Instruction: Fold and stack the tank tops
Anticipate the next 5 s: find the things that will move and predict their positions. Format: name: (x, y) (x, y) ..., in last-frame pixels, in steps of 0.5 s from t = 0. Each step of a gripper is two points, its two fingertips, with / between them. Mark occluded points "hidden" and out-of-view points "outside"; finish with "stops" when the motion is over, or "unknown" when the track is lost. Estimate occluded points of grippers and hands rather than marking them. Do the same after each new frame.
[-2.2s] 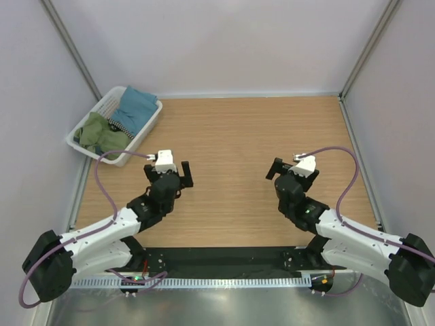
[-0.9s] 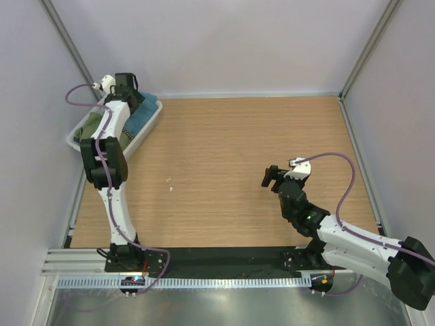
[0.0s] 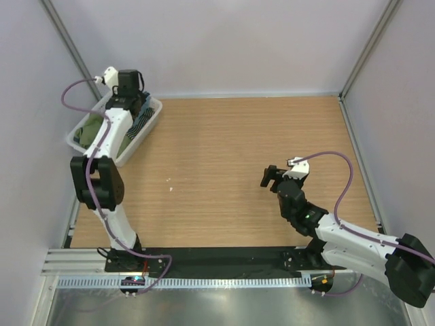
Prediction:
blue tank top: (135, 107) (135, 97) (158, 114) (217, 167) (217, 167) (217, 167) (224, 165) (234, 166) (243, 169) (246, 173) (249, 177)
robot's left gripper: (139, 99)/(139, 99) (116, 86)/(116, 86) (204, 90)/(232, 84) (173, 136)/(201, 131) (175, 178)/(199, 176) (169, 185)/(191, 180) (177, 186)/(199, 183) (196, 184)/(215, 184) (200, 187)/(209, 188) (193, 185)/(193, 185) (180, 162)/(184, 161)
robot's right gripper: (266, 169)/(287, 172) (266, 169)/(287, 172) (272, 166)/(293, 171) (260, 172)/(271, 171) (237, 181)/(246, 179) (212, 201)/(222, 196) (234, 193)/(234, 193) (285, 160)/(285, 160) (300, 151)/(300, 151) (304, 150)/(304, 150) (304, 127)/(311, 130)

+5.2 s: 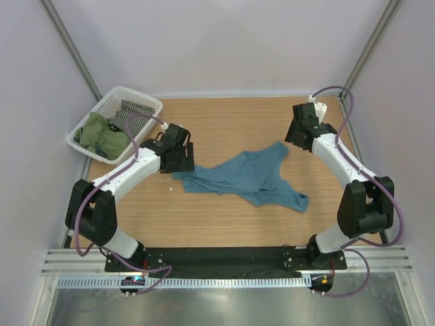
blue tank top: (250, 179) (250, 179) (250, 178) (248, 177) (247, 176) (245, 175) (245, 175) (245, 175) (245, 174) (245, 174) (244, 170)
robot's left gripper: (173, 171)/(191, 170) (167, 173)/(185, 169) (167, 177)/(183, 171) (167, 176)/(183, 170) (168, 179)/(184, 173) (176, 178)/(190, 173) (191, 149)/(201, 146) (200, 147)/(208, 145) (204, 144)/(209, 143) (211, 143)/(211, 143) (206, 133)/(206, 133)
robot's right gripper: (292, 139)/(305, 144) (256, 147)/(268, 150) (241, 150)/(250, 151) (240, 154)/(243, 154) (246, 151)/(246, 151) (272, 146)/(272, 146) (271, 145)/(271, 145) (270, 146)/(270, 146) (269, 146)/(269, 146) (268, 146)/(268, 146) (269, 140)/(269, 140)

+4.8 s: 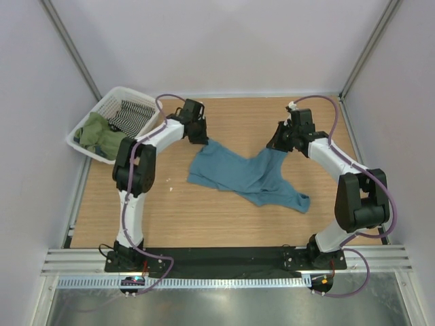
blue tank top: (245, 174) (237, 151) (230, 140) (236, 164) (238, 165) (241, 167) stops
robot's left gripper: (208, 143)/(208, 143) (194, 111)/(194, 111) (152, 113)/(152, 113) (167, 111)/(167, 111) (185, 141)/(185, 141) (177, 123)/(193, 115) (179, 169)/(196, 163) (181, 179)/(197, 173) (182, 182)/(197, 177) (184, 177)/(199, 171) (189, 191)/(204, 187)
robot's right gripper: (268, 146)/(268, 146) (274, 106)/(274, 106) (308, 106)/(308, 106) (297, 96)/(297, 96) (267, 126)/(267, 126) (265, 107)/(277, 112) (290, 142)/(301, 147) (289, 134)/(298, 139) (298, 139)/(298, 139) (295, 133)/(309, 139) (284, 156)/(297, 161)

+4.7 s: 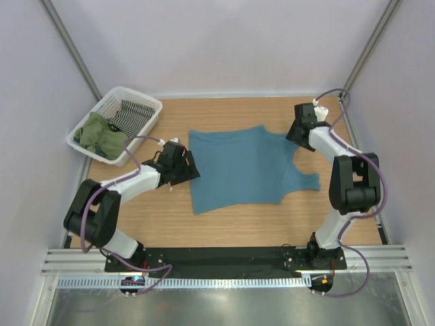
blue tank top: (243, 166) (243, 166) (243, 166) (243, 166) (243, 166) (244, 165) (245, 163) (246, 161) (246, 159) stops
robot's left gripper: (185, 180)/(199, 175) (187, 201)/(202, 196) (191, 211)/(205, 206) (197, 212)/(204, 209) (194, 212)/(201, 210) (195, 210)/(195, 210) (198, 196)/(198, 196) (189, 184)/(189, 184) (191, 177)/(191, 177) (191, 169)/(191, 169) (184, 170)/(192, 168)
robot's right gripper: (294, 140)/(308, 147) (272, 185)/(285, 188) (275, 197)/(284, 200) (277, 201)/(279, 202) (277, 201)/(277, 201) (281, 198)/(281, 198) (277, 180)/(277, 180) (273, 169)/(273, 169) (272, 160)/(272, 160) (269, 154)/(269, 154) (265, 148)/(274, 151)

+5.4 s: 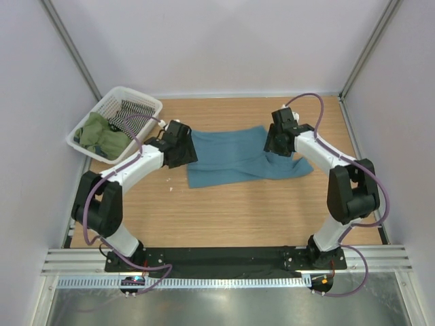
robot's left gripper: (181, 164)/(195, 160) (181, 170)/(193, 167) (181, 170)/(193, 167) (183, 166)/(194, 163) (183, 177)/(194, 174) (195, 181)/(196, 181) (190, 191)/(190, 191) (170, 189)/(185, 185) (169, 153)/(182, 147) (174, 144)/(186, 139) (173, 141)/(183, 137)
robot's right gripper: (268, 151)/(279, 154) (264, 157)/(272, 159) (267, 153)/(267, 153) (270, 148)/(270, 148) (267, 149)/(273, 151) (272, 143)/(280, 146) (272, 147)/(281, 149) (264, 134)/(272, 136) (253, 132)/(261, 134) (251, 129)/(257, 130) (249, 128)/(250, 129)

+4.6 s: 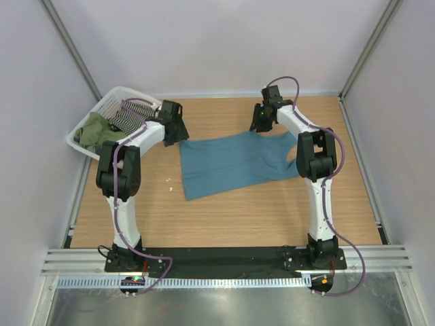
blue tank top: (238, 162) (238, 162) (238, 161) (238, 160) (238, 161) (239, 164) (239, 166) (239, 168) stops
robot's left gripper: (174, 143)/(185, 138) (173, 142)/(183, 137) (180, 139)/(181, 139) (179, 136)/(179, 136) (179, 139)/(179, 139) (182, 143)/(182, 143) (183, 151)/(183, 151) (182, 156)/(182, 156) (184, 161)/(184, 161) (181, 166)/(181, 166) (182, 169)/(182, 169)
robot's right gripper: (250, 130)/(256, 131) (249, 128)/(249, 128) (250, 130)/(250, 130) (253, 126)/(253, 126) (256, 128)/(256, 128) (258, 137)/(258, 137) (259, 141)/(259, 141) (262, 143)/(262, 143) (265, 152)/(265, 152) (265, 157)/(265, 157) (266, 162)/(266, 162)

